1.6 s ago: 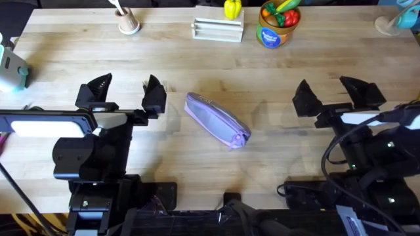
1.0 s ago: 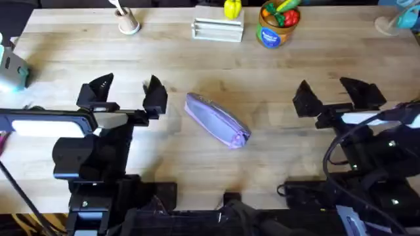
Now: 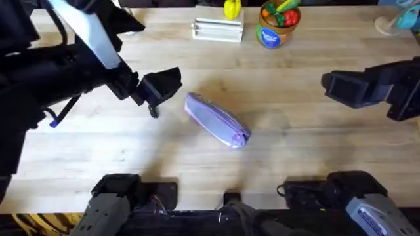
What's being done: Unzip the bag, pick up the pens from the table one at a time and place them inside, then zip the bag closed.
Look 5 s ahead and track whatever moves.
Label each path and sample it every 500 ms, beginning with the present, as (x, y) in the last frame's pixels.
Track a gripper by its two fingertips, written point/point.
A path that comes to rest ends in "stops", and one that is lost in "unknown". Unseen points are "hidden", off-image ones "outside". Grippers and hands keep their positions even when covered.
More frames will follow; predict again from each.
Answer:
robot's left gripper: (147, 28)/(179, 66) (175, 39)/(193, 72) (192, 73)/(187, 105) (197, 79)/(188, 107) (203, 81)/(193, 109) (199, 97)/(199, 98) stops
robot's right gripper: (327, 73)/(369, 67) (328, 58)/(370, 52) (330, 54)/(372, 47) (330, 54)/(372, 47) (330, 54)/(372, 47) (330, 54)/(372, 47) (304, 85)/(332, 88) (270, 114)/(293, 121) (241, 129)/(264, 143) (232, 127)/(254, 142) (231, 125)/(241, 137)

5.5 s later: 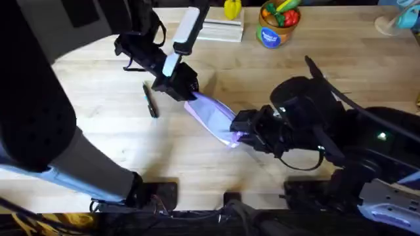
purple zippered pencil bag: (217, 119) (221, 115) (229, 108) (234, 105) (231, 98) (227, 101) (224, 108) (223, 110) stops
robot's right gripper: (235, 129)/(239, 134) (251, 118)/(252, 118) (261, 106)/(262, 106) (267, 97)/(267, 97) (261, 83)/(261, 83) (235, 78)/(235, 78) (275, 62)/(300, 66) (294, 71)/(328, 77) (253, 79)/(281, 86) (233, 92)/(258, 100) (240, 101)/(251, 105)

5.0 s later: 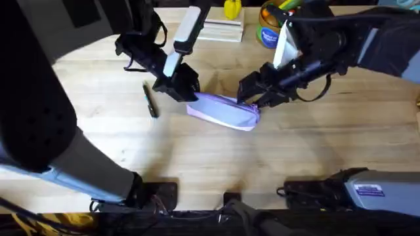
purple zippered pencil bag: (222, 111) (222, 111) (223, 109) (223, 104) (222, 103) (220, 103) stops
robot's left gripper: (200, 97)/(200, 97) (200, 97)/(200, 97) (200, 97)/(200, 97) (199, 96)/(199, 96) (198, 96)/(198, 96) (197, 96)/(197, 96) (196, 95)/(196, 95) (200, 87)/(194, 105) (192, 80)/(182, 107) (168, 55)/(160, 88) (168, 55)/(160, 88)
robot's right gripper: (240, 101)/(251, 105) (248, 102)/(250, 103) (249, 102)/(249, 102) (252, 83)/(252, 83) (223, 79)/(223, 79) (186, 78)/(186, 78) (183, 74)/(197, 77) (221, 57)/(242, 53) (227, 69)/(247, 53) (223, 84)/(233, 50) (230, 81)/(231, 75)

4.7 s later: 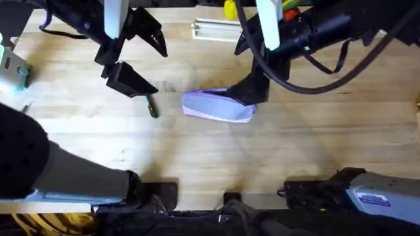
robot's left gripper: (168, 55)/(160, 88) (168, 55)/(160, 88) (168, 55)/(160, 88) (168, 55)/(160, 88) (168, 55)/(160, 88) (168, 55)/(160, 88) (168, 55)/(160, 88) (150, 50)/(155, 77) (164, 43)/(178, 58) (141, 76)/(172, 72) (138, 96)/(166, 86)
robot's right gripper: (226, 88)/(234, 53) (232, 91)/(232, 90) (227, 97)/(227, 97) (226, 89)/(226, 89) (215, 103)/(215, 103) (211, 115)/(216, 91) (211, 115)/(216, 90) (212, 60)/(226, 30) (233, 22)/outside (237, 19)/outside (238, 19)/outside

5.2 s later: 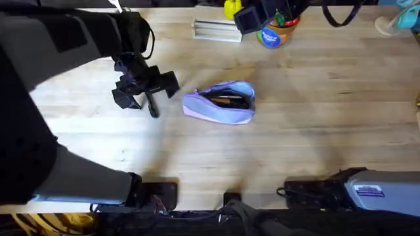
black pen with teal accent: (150, 100) (150, 100) (153, 98) (167, 80) (211, 53) (215, 67) (218, 81) (221, 93) (222, 98) stops
robot's left gripper: (141, 106)/(168, 96) (142, 107)/(167, 95) (154, 100)/(155, 99) (163, 81)/(163, 81) (223, 57)/(223, 57) (237, 83)/(237, 84) (221, 96)/(221, 96) (219, 96)/(219, 96) (217, 86)/(219, 111) (218, 81)/(220, 109) (193, 52)/(199, 85)
robot's right gripper: (238, 19)/outside (238, 19)/outside (238, 19)/outside (310, 5)/outside (324, 45)/(360, 39) (325, 41)/(362, 35) (325, 40)/(363, 34) (325, 39)/(363, 34) (326, 38)/(363, 32) (326, 35)/(362, 35) (294, 36)/(326, 42)

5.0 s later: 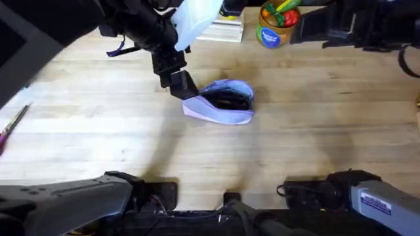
purple zippered pencil bag: (219, 102) (219, 102) (219, 102) (220, 103) (220, 104) (220, 105) (220, 106) (220, 103) (220, 102) (220, 102) (226, 93)
robot's left gripper: (193, 52)/(199, 85) (177, 64)/(178, 93) (177, 75)/(176, 99) (171, 80)/(170, 102) (171, 80)/(170, 102) (171, 80)/(170, 102) (171, 80)/(170, 102) (174, 76)/(174, 98) (195, 78)/(193, 99) (198, 89)/(198, 89) (202, 87)/(202, 87)
robot's right gripper: (294, 36)/(326, 42) (243, 42)/(273, 43) (197, 55)/(225, 52) (185, 86)/(210, 80) (173, 96)/(196, 91) (177, 95)/(191, 93) (186, 93)/(186, 93) (184, 83)/(184, 83) (187, 80)/(187, 80) (191, 77)/(191, 77) (253, 68)/(253, 68)

